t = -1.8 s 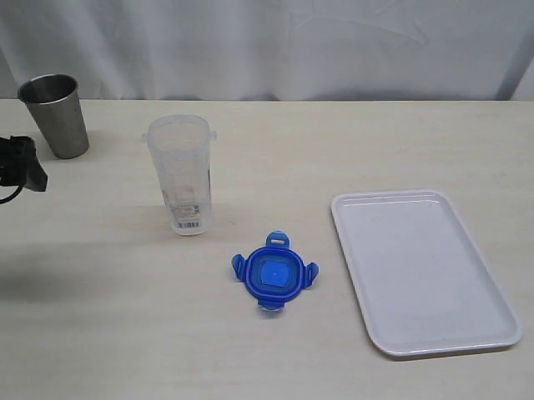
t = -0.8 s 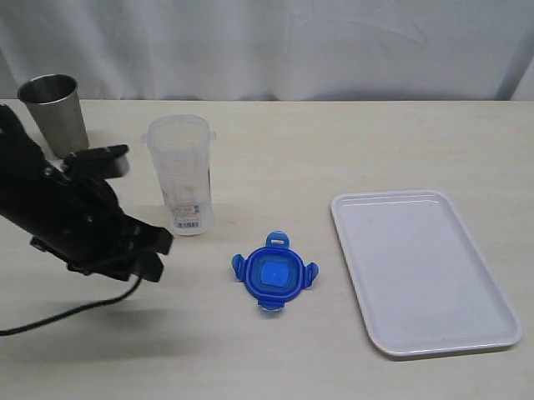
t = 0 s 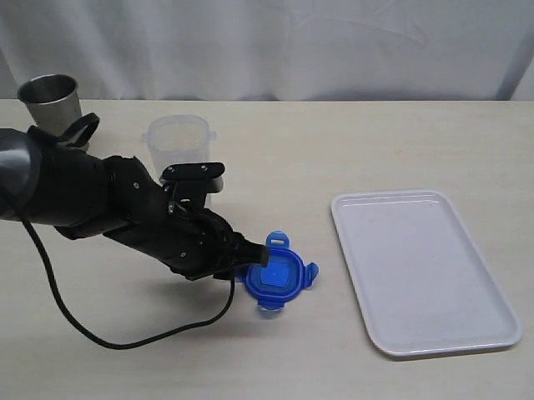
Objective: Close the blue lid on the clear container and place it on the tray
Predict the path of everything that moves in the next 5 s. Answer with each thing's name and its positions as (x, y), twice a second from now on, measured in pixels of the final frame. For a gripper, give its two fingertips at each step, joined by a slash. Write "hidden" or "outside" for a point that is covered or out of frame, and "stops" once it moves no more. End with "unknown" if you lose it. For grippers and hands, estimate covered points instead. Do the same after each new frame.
blue lid: (275, 272) (275, 272) (275, 272) (275, 272) (275, 272) (275, 272) (284, 276) (281, 292) (280, 301) (287, 205) (254, 55)
robot's left gripper: (217, 266)/(250, 270) (214, 263)/(246, 267) (221, 262)/(253, 267) (220, 261)/(253, 266) (230, 266)/(261, 269) (232, 269)/(263, 273) (241, 274)/(256, 276) (246, 282)/(251, 283) (252, 275)/(257, 278) (260, 196)/(265, 200) (218, 7)/(224, 14)

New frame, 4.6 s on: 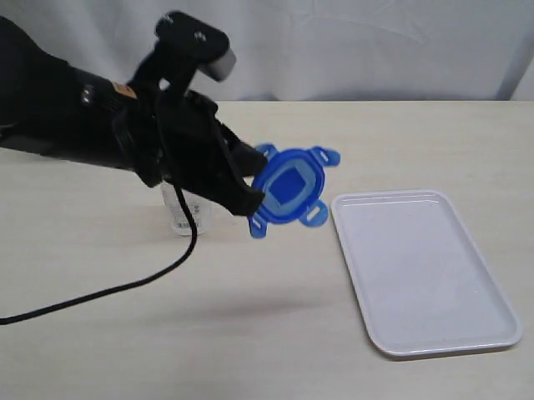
blue lid: (288, 186) (246, 23) (156, 6) (160, 40) (177, 61) (181, 71) (169, 77) (168, 75) (173, 77) (176, 86) (178, 93)
robot's left gripper: (259, 167)/(264, 171) outside outside (129, 10)/(132, 17) (162, 33)/(164, 40) (163, 39)/(165, 47) (143, 44)/(146, 51) (147, 31)/(150, 38) (154, 37)/(156, 45) (160, 47)/(162, 54) (158, 60)/(160, 67)

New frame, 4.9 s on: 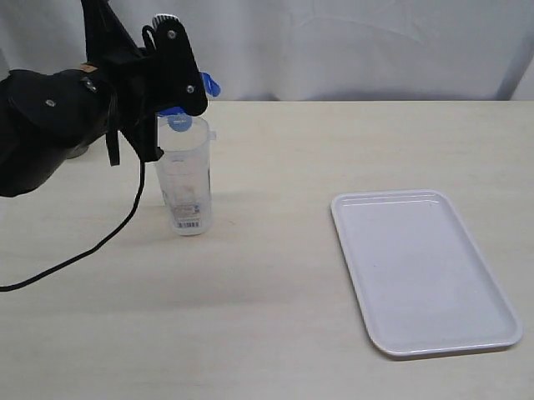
blue lid: (178, 93) (181, 94) (185, 95) (183, 94) (175, 97) (177, 95) (183, 91) (182, 93) (182, 96) (178, 112) (184, 122)
robot's left gripper: (157, 58)/(160, 66) (155, 56)/(157, 64) (157, 49)/(159, 57) (164, 55)/(166, 62) (156, 67)/(157, 75) (147, 58)/(149, 65) (165, 59)/(167, 67) (159, 65)/(161, 72) (168, 73)/(170, 81) (165, 100)/(167, 107) (176, 118)/(177, 126)

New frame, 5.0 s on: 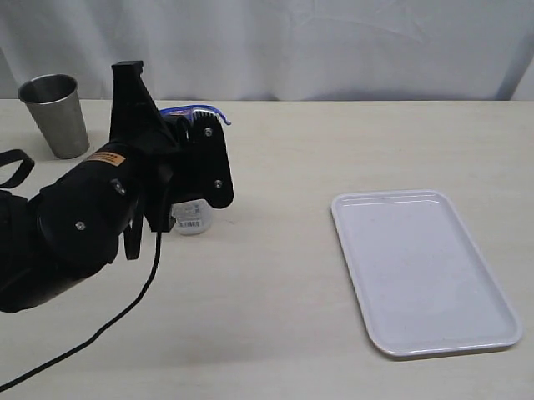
robot's left gripper: (176, 118)/(177, 126) (180, 136)/(181, 143) (184, 149)/(186, 156) (184, 149)/(186, 156) (176, 134)/(187, 178) (168, 137)/(182, 182) (154, 119)/(174, 165) (144, 101)/(147, 104) (116, 110)/(118, 112) (144, 163)/(145, 164) (144, 158)/(145, 159)

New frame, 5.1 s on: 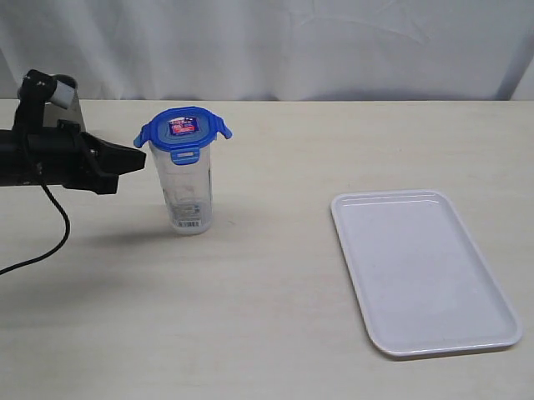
robot's left gripper: (141, 157)/(143, 158) (136, 167)/(138, 168) (142, 175)/(143, 177) (143, 171)/(144, 172) (144, 160)/(145, 161) (142, 157)/(143, 159) (142, 158)/(143, 159) (141, 152)/(142, 154) (137, 150)/(138, 151) (135, 150)/(137, 151) (136, 157)/(137, 158)
robot's right gripper: outside outside outside outside (405, 64)/(407, 64) (274, 82)/(276, 80) (225, 117)/(227, 115) (218, 129)/(219, 127) (217, 133)/(219, 131) (218, 126)/(220, 125) (186, 96)/(189, 94)

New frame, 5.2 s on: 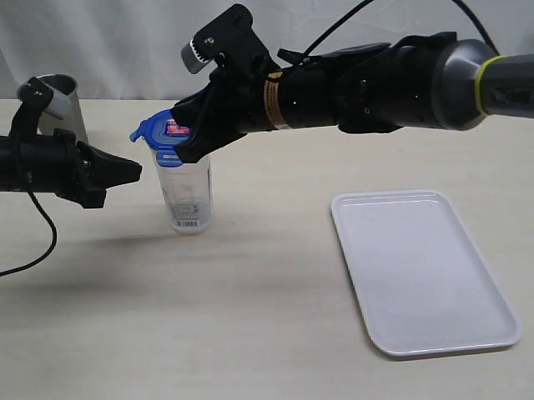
robot's left gripper: (138, 168)/(139, 169) (140, 172)/(141, 173) (140, 180)/(142, 182) (103, 171)/(143, 201) (26, 122)/(81, 140) outside/(15, 111) outside/(16, 79) (51, 154)/(113, 178) (81, 174)/(137, 206) (135, 178)/(172, 228) (171, 165)/(202, 218)
robot's right gripper: (167, 114)/(169, 112) (171, 126)/(173, 124) stops

